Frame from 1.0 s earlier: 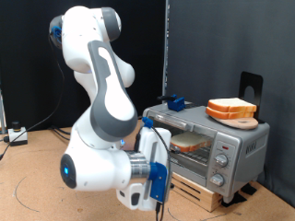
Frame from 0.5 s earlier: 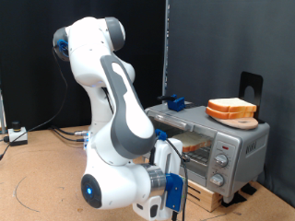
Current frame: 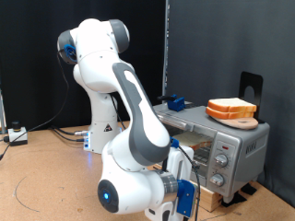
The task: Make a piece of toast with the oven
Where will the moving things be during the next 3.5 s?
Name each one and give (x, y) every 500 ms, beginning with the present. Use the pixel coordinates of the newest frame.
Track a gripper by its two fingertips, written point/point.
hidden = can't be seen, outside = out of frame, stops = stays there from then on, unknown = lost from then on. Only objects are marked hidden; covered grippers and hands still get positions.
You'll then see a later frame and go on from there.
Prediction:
gripper: (192, 197)/(197, 169) (198, 196)/(204, 169) (207, 195)/(212, 169) (211, 189)/(214, 173) (214, 183)/(214, 180) stops

